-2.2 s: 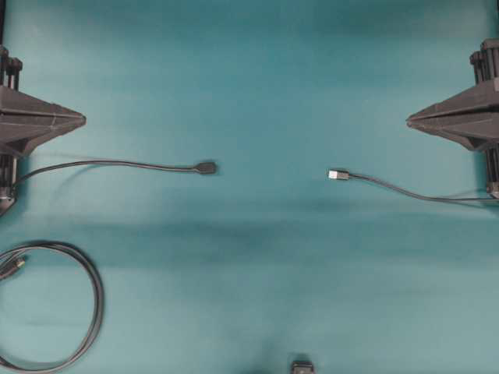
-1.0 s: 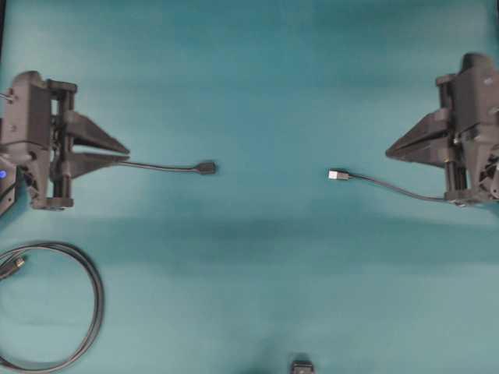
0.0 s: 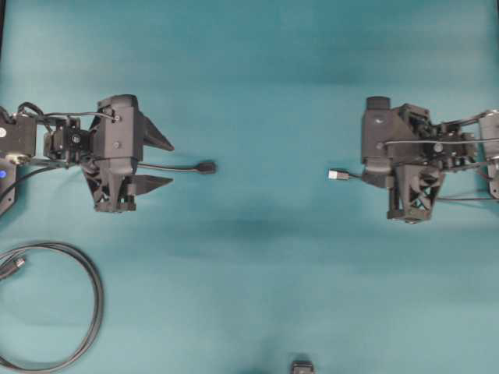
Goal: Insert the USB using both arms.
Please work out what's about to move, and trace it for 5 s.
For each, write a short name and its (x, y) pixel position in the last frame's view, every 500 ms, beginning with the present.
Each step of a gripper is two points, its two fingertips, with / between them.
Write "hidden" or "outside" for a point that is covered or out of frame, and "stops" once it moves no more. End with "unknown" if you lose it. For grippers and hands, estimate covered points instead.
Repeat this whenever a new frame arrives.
robot's left gripper: (173, 151)/(171, 191) (178, 148)/(177, 187) (181, 148)/(180, 187) (181, 148)/(181, 187) (181, 149)/(180, 188) (182, 151)/(181, 189) (197, 153)/(197, 190) (201, 164)/(201, 183) (209, 168)/(209, 187) (207, 158)/(205, 198) (207, 158)/(206, 194)
robot's right gripper: (361, 183)/(362, 171) (342, 192)/(348, 162) (342, 190)/(347, 161) (342, 189)/(347, 161) (341, 184)/(344, 166) (339, 185)/(341, 172) stops

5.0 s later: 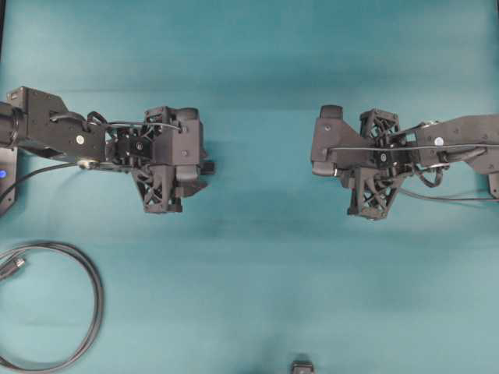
black USB female connector: (205, 168) hidden hidden hidden hidden (192, 182) (194, 185) (207, 194) (224, 204) (245, 208) (262, 204)
USB male plug with silver tip: (339, 172) (340, 174) (341, 176) (342, 178) (343, 164) (351, 144) (367, 118) (357, 129) (340, 151) (326, 170) (315, 181)
robot's left gripper: (207, 159)/(206, 194) (209, 161)/(208, 191) (205, 175)/(204, 189) (188, 183)/(185, 196) (187, 184)/(188, 198) (185, 175)/(190, 187) (192, 196)/(193, 201) (221, 191)/(221, 191) (241, 196)/(242, 196) (249, 216)/(250, 216) (273, 210)/(275, 210)
robot's right gripper: (339, 186)/(341, 173) (339, 186)/(341, 173) (339, 186)/(341, 173) (345, 185)/(347, 171) (346, 172)/(347, 158) (358, 151)/(358, 135) (372, 129)/(373, 113) (382, 135)/(385, 120) (350, 163)/(350, 150) (336, 175)/(333, 163) (324, 187)/(321, 177)

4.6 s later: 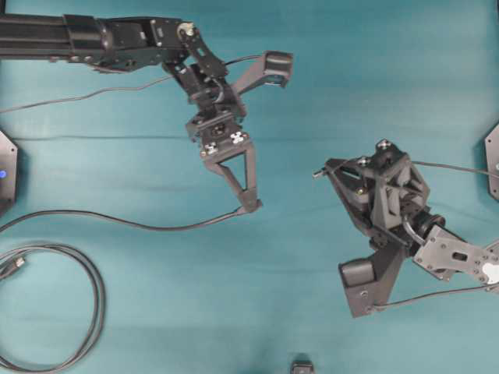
black USB female connector: (249, 207) (263, 203) (272, 201) (272, 200) (273, 197) (275, 196) (277, 196) (276, 196) (276, 197) (274, 199) (271, 201)
USB male plug with silver tip: (324, 171) (314, 182) (301, 184) (302, 181) (304, 183) (301, 185) (299, 185) (298, 186) (297, 187) (294, 190) (290, 195)
robot's left gripper: (253, 214)/(254, 215) (275, 209)/(277, 209) (278, 208)/(280, 208) (279, 208)/(281, 208) (279, 203)/(281, 203) (281, 203)/(283, 203) stops
robot's right gripper: (334, 176)/(331, 165) (323, 188)/(319, 178) (318, 191)/(315, 181) (306, 185)/(303, 177) (314, 186)/(312, 178) (313, 188)/(310, 179) (309, 188)/(306, 179) (306, 191)/(303, 182) (302, 197)/(299, 189) (295, 202)/(292, 194) (288, 208)/(285, 200)

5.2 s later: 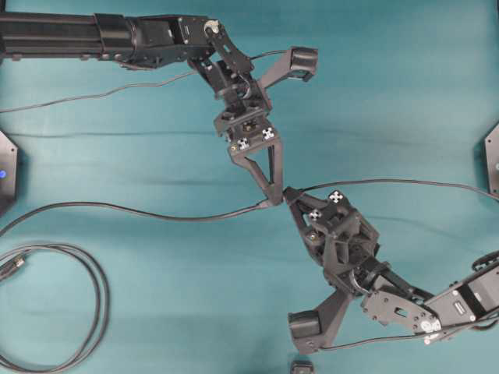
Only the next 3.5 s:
black USB female connector: (271, 202) (277, 190) (279, 189) (277, 163) hidden hidden hidden hidden
USB male plug with silver tip: (288, 196) (295, 185) (297, 184) (293, 159) (283, 175) (282, 163) stops
robot's left gripper: (285, 202)/(288, 202) (290, 194)/(292, 194) (290, 194)/(293, 194) (288, 172)/(291, 178) (278, 183)/(276, 195) (272, 163)/(271, 176) (280, 149)/(282, 191) (272, 147)/(274, 192)
robot's right gripper: (287, 210)/(283, 202) (295, 195)/(293, 187) (302, 201)/(298, 172) (330, 186)/(345, 143) (376, 150)/(416, 96) (400, 114)/(444, 63) (418, 101)/(461, 50) (443, 86)/(483, 37)

